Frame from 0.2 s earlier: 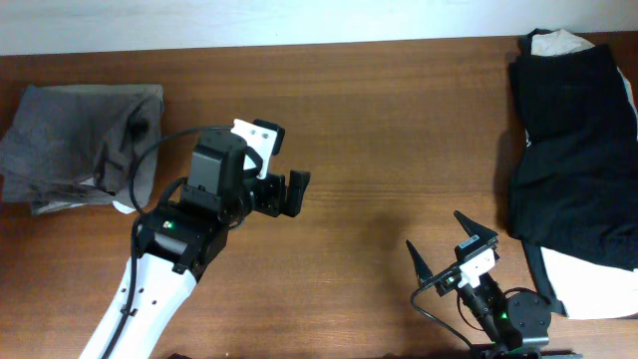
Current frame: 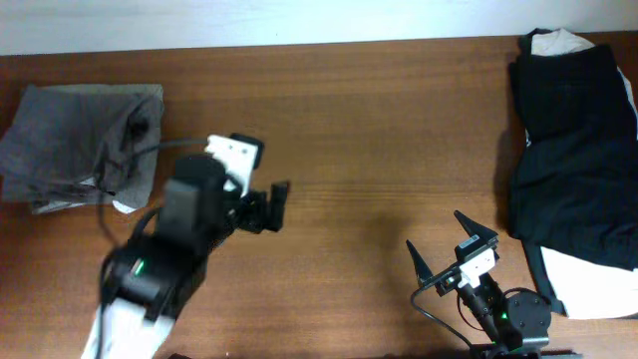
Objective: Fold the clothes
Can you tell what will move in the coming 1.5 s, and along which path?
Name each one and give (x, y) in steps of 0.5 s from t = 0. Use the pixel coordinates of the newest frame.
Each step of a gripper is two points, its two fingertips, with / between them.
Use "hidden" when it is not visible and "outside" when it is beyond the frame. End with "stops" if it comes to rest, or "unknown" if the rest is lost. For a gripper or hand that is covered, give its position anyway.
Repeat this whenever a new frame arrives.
robot's left gripper: (244, 170)/(295, 185) (149, 238)/(203, 229) stops

